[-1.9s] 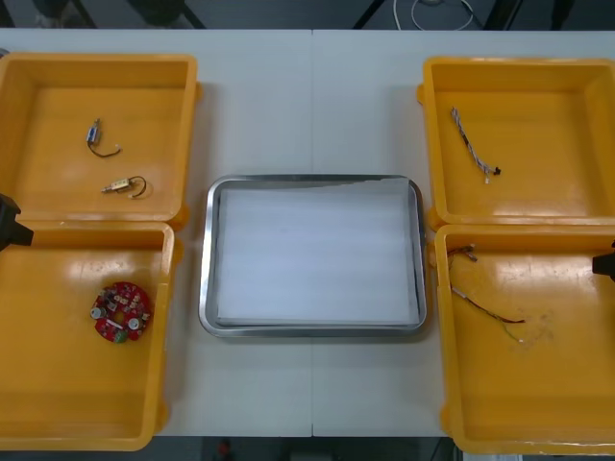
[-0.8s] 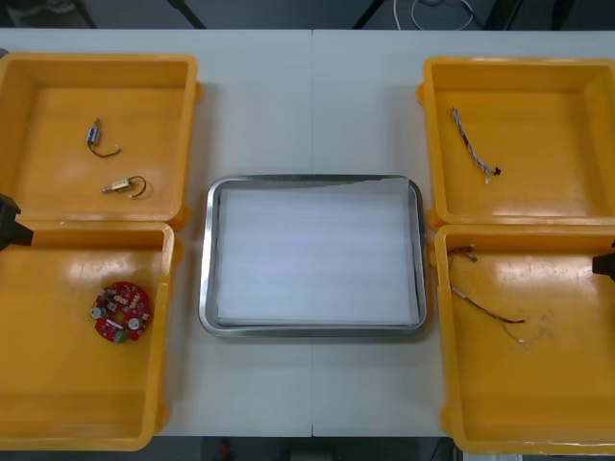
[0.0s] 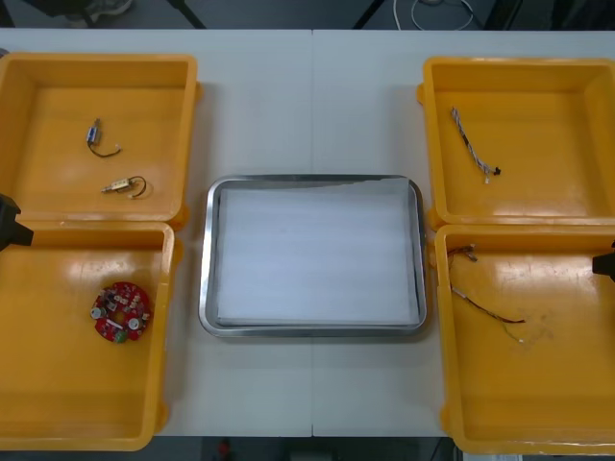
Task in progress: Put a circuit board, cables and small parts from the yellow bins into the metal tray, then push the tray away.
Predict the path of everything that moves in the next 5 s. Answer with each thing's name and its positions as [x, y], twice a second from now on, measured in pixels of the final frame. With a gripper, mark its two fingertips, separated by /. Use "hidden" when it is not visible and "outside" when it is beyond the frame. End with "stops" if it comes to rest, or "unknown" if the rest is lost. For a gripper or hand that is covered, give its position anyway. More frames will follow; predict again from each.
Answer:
robot's left gripper: [30, 239]/outside [30, 239]/outside [30, 239]/outside [30, 239]/outside [32, 244]/outside [52, 268]/[18, 268] [87, 298]/[57, 296] [100, 306]/[70, 303] [110, 307]/[82, 305] [117, 311]/[89, 308] [107, 310]/[98, 309]
robot's right gripper: [593, 267]/outside [593, 267]/outside [593, 267]/outside [593, 267]/outside [593, 267]/outside [602, 259]/outside [544, 288]/[579, 285] [493, 295]/[522, 279] [474, 301]/[499, 285] [468, 304]/[492, 288] [460, 305]/[483, 289]

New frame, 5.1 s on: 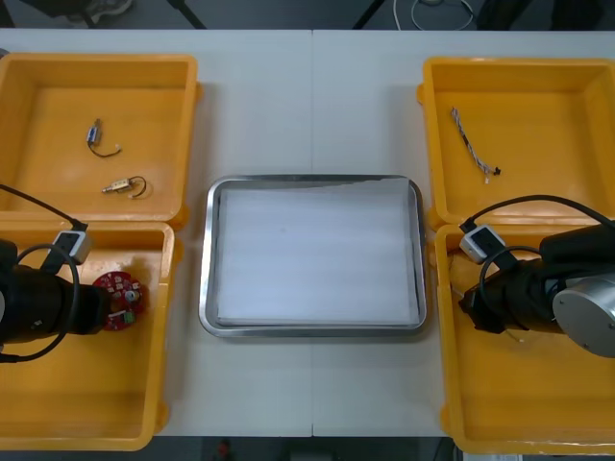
red round circuit board: [117, 301] [101, 302] [69, 281] [134, 227] [207, 254] [256, 274] [264, 283] stops
multicoloured wire harness: [477, 294] [477, 294] [479, 293] [491, 292] [534, 300] [560, 303] [561, 283] [556, 285] [553, 280] [521, 259] [441, 256]
robot's left gripper: [107, 309]/[99, 308] [89, 314]/[80, 314] [56, 292]/[46, 290] [126, 233]/[116, 234] [197, 262]/[187, 260] [242, 281]/[233, 279] [253, 291]/[244, 288] [263, 294]/[234, 285] [246, 284]/[214, 275] [201, 207]/[166, 207] [113, 176]/[79, 171]
robot's right gripper: [461, 305]/[484, 290] [459, 307]/[482, 291] [468, 300]/[472, 297] [484, 293]/[484, 293] [538, 294]/[539, 293] [572, 298]/[572, 298] [576, 280]/[576, 280] [571, 282]/[572, 282] [571, 281]/[571, 281] [526, 252]/[527, 252] [439, 253]/[439, 253]

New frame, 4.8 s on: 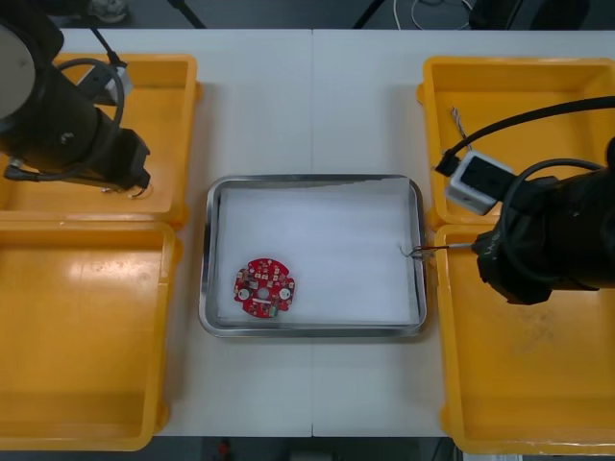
multicoloured wire harness: [469, 258] [399, 253] [381, 277] [368, 280] [365, 285] [373, 288] [379, 290] stops
small blue solenoid with wire: hidden [98, 138] [98, 138] [98, 138] [98, 138] [103, 138] [107, 139] [104, 142] [103, 139] [149, 158] [219, 198]
robot's left gripper: [143, 183]/[110, 178] [102, 160]/[69, 159] [99, 133]/[69, 133] [102, 120]/[73, 120] [107, 132]/[80, 133] [115, 138]/[89, 139] [108, 138]/[99, 138] [110, 142]/[101, 142] [108, 131]/[98, 129] [157, 153]/[145, 152] [231, 201]/[221, 199]
robot's right gripper: [473, 250]/[473, 250] [400, 240]/[401, 240] [381, 266]/[381, 266] [361, 267]/[361, 267] [355, 285]/[363, 264] [373, 304]/[384, 273] [377, 293]/[390, 261] [388, 270]/[405, 237] [471, 252]/[495, 224] [530, 234]/[560, 211] [549, 207]/[583, 192]

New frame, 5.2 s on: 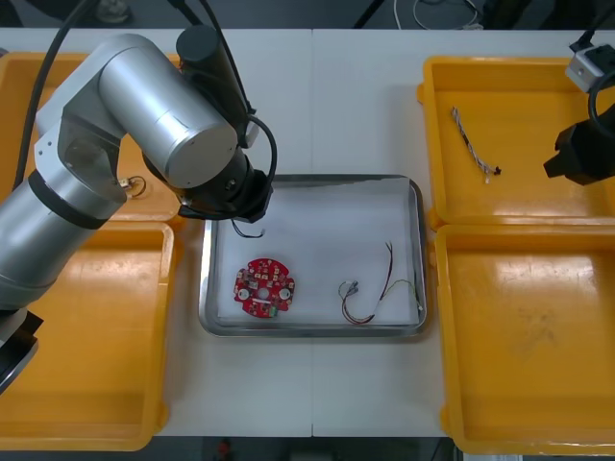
small blue solenoid with wire: [241, 216] [254, 230] [263, 233] stops
twisted black-and-white cable: [473, 148] [473, 148] [473, 148] [473, 148] [473, 148] [473, 148] [474, 149] [486, 149] [485, 129] [459, 94] [407, 136]
robot's left gripper: [245, 211]/[234, 209] [256, 224]/[246, 222] [267, 225]/[238, 220] [261, 217]/[229, 214] [215, 176]/[181, 179] [165, 143]/[130, 151] [118, 144]/[86, 138] [124, 161]/[99, 151] [130, 172]/[108, 158] [133, 177]/[110, 163] [131, 190]/[109, 177]
robot's right gripper: [547, 174]/[581, 163] [515, 168]/[548, 162] [479, 148]/[509, 144] [465, 144]/[494, 140] [460, 148]/[487, 145] [456, 147]/[483, 145] [468, 151]/[468, 151] [481, 156]/[481, 156] [497, 137]/[497, 137] [459, 93]/[459, 93] [403, 140]/[403, 140]

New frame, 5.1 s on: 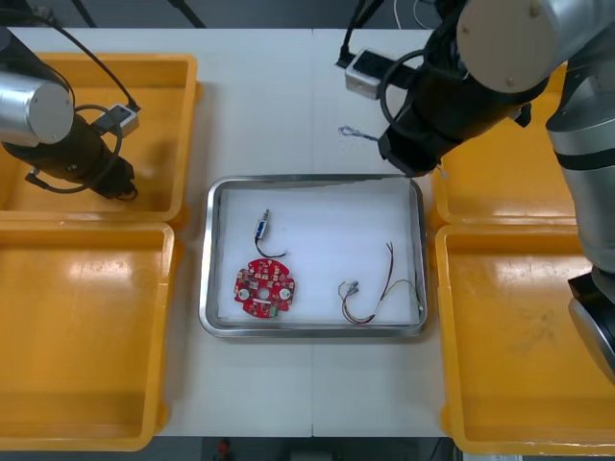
twisted black-and-white cable: [395, 148] [350, 182] [346, 216] [347, 223] stops
small brass solenoid with wire: [116, 187] [111, 185] [110, 181] [106, 168] [98, 144] [100, 123] [153, 127] [220, 157] [259, 185] [272, 202] [273, 213]
robot's left gripper: [131, 190]/[109, 177] [125, 184]/[118, 181] [127, 179]/[121, 175] [118, 163]/[112, 160] [111, 138]/[104, 135] [110, 116]/[103, 112] [154, 112]/[145, 112] [235, 155]/[226, 154] [275, 192]/[266, 192] [280, 195]/[272, 195] [292, 199]/[266, 199]
robot's right gripper: [395, 153]/[395, 152] [351, 182]/[351, 182] [349, 217]/[349, 217] [350, 238]/[353, 214] [358, 244]/[361, 214] [375, 207]/[387, 175] [432, 192]/[461, 170] [508, 201]/[544, 191] [570, 237]/[608, 234] [580, 277]/outside [580, 290]/outside

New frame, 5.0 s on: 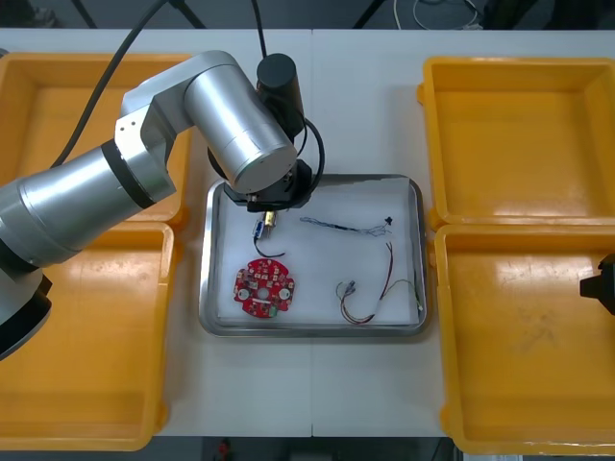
robot's left gripper: [292, 199]/[266, 199] [293, 197]/[263, 196] [264, 176]/[231, 178] [163, 172]/[128, 168] [95, 196]/[60, 193] [33, 236]/outside [7, 263]/outside stops
robot's right gripper: [580, 290]/outside [580, 291]/outside [575, 289]/outside [493, 283]/[526, 274] [408, 301]/[434, 276] [369, 312]/[390, 283] [324, 329]/[333, 295] [314, 347]/[317, 313] [313, 349]/[316, 316] [312, 337]/[313, 327] [309, 323]/[310, 314]

